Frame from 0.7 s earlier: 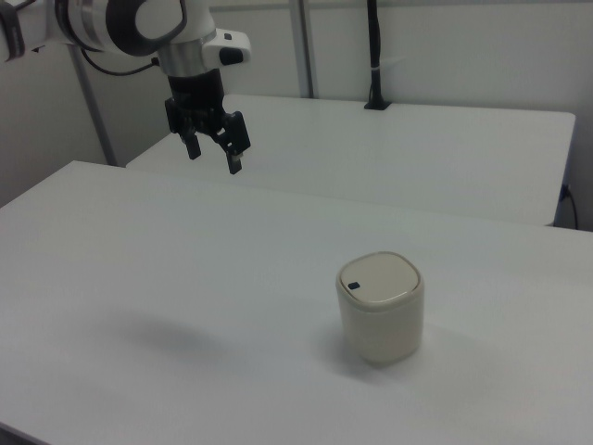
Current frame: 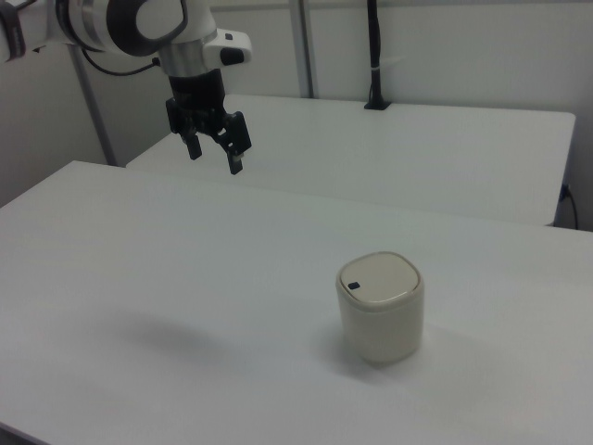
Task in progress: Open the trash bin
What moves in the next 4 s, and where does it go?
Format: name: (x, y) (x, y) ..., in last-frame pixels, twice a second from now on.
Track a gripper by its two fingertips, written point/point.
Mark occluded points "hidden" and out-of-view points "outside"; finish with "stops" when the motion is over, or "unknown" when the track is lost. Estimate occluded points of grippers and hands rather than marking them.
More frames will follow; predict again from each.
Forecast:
gripper: (237, 171)/(200, 158) (235, 172)/(202, 161) (233, 178)/(219, 172) (309, 207)/(303, 203) (363, 250)/(359, 247) (366, 287)/(362, 283) (367, 288)/(363, 285) (354, 252)/(341, 242) (258, 199)/(224, 183)

